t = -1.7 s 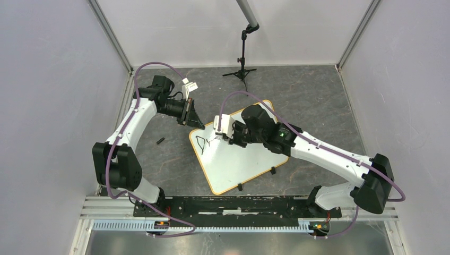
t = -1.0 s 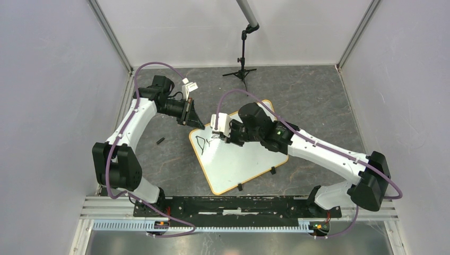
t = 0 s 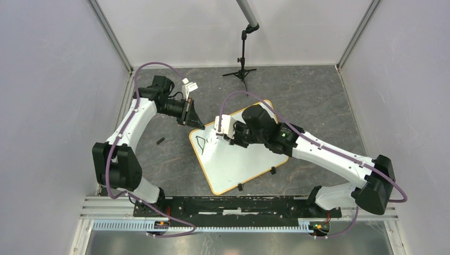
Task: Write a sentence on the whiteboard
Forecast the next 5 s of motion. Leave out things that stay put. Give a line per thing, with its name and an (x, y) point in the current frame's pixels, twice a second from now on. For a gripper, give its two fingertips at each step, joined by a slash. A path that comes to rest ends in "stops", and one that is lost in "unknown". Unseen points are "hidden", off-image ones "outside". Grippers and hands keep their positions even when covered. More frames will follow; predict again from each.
white marker pen: (224, 139) (223, 137) (224, 138) (226, 140) (228, 136) (228, 138) (229, 137) (230, 135) (231, 138) (231, 138) (231, 133)

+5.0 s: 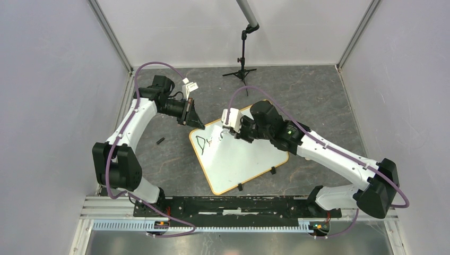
white marker pen: (231, 132) (234, 137) (233, 133) (234, 132) (235, 131) (236, 131) (238, 130) (236, 130) (236, 133) (239, 134) (241, 134)
robot's right gripper: (233, 131)/(233, 130) (235, 136)/(235, 135) (234, 132)/(234, 131) (236, 129)/(236, 129) (237, 136)/(237, 135) (239, 129)/(239, 129) (240, 127)/(240, 127) (238, 128)/(238, 127) (238, 131)/(238, 131) (242, 132)/(242, 132) (239, 138)/(239, 138)

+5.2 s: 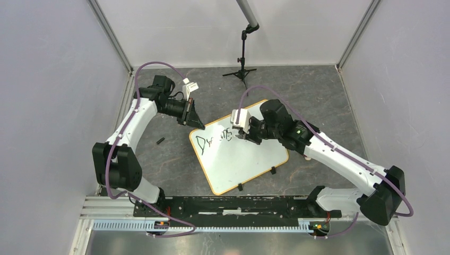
white marker pen: (241, 135) (253, 124) (250, 127) (250, 128) (250, 130) (251, 130) (252, 127) (254, 130) (255, 129) (256, 127) (256, 124)
robot's right gripper: (239, 134)/(239, 134) (251, 122)/(251, 122) (248, 125)/(248, 125) (248, 125)/(249, 125) (250, 132)/(250, 131) (249, 127)/(249, 126) (252, 123)/(252, 123) (253, 129)/(254, 129) (255, 129)/(255, 128) (258, 124)/(258, 124) (256, 122)/(256, 122)

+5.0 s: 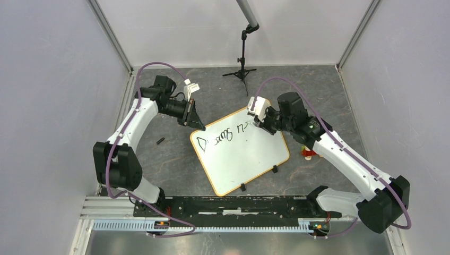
white marker pen: (256, 124) (257, 127) (257, 128) (259, 125) (259, 124) (260, 123) (261, 121) (260, 121) (260, 123) (263, 123) (268, 119)
robot's right gripper: (256, 122)/(256, 122) (256, 126)/(256, 126) (259, 126)/(259, 126) (260, 125)/(260, 125) (260, 123)/(260, 123) (263, 121)/(263, 120) (262, 120)/(263, 119) (260, 121)/(260, 121) (261, 124)/(261, 123) (263, 122)/(263, 122) (268, 117)/(268, 117)

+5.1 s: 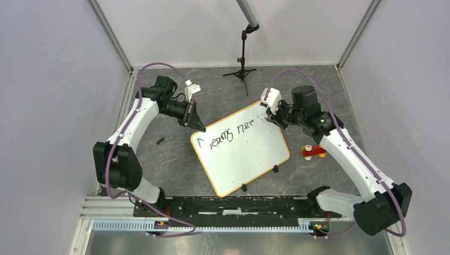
white marker pen: (269, 118) (269, 119) (269, 119) (269, 122) (269, 123) (269, 113) (269, 111) (270, 119) (271, 126) (264, 128) (252, 139)
robot's left gripper: (205, 130)/(206, 130) (206, 130)/(206, 130) (206, 130)/(206, 130) (206, 130)/(206, 130) (206, 130)/(206, 130) (206, 130)/(206, 130) (206, 130)/(206, 130) (206, 130)/(206, 130) (206, 130)/(206, 130) (211, 128)/(211, 128) (194, 123)/(201, 127)
robot's right gripper: (267, 117)/(268, 117) (267, 118)/(267, 117) (267, 118)/(267, 117) (265, 119)/(266, 118) (268, 122)/(268, 121) (267, 112)/(268, 112) (267, 109)/(267, 108) (269, 118)/(269, 117) (271, 124)/(271, 124) (261, 127)/(261, 126) (249, 138)/(249, 137)

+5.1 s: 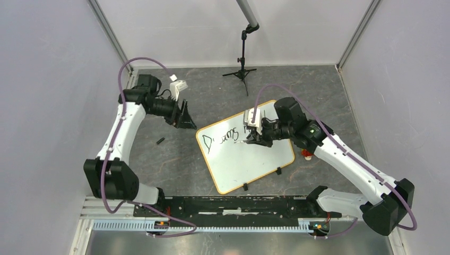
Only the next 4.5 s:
white marker pen: (249, 142) (236, 156) (233, 158) (229, 160) (227, 159) (226, 158) (227, 157) (229, 159) (230, 158) (231, 154)
robot's left gripper: (189, 123)/(197, 127) (192, 132)/(198, 136) (202, 137)/(204, 138) stops
robot's right gripper: (246, 140)/(246, 139) (233, 156)/(233, 156) (231, 158)/(231, 157) (228, 160)/(228, 160) (227, 158)/(227, 157) (226, 156)/(226, 156) (227, 154)/(227, 154) (230, 156)/(230, 155) (231, 155)/(231, 155) (231, 150)/(231, 150)

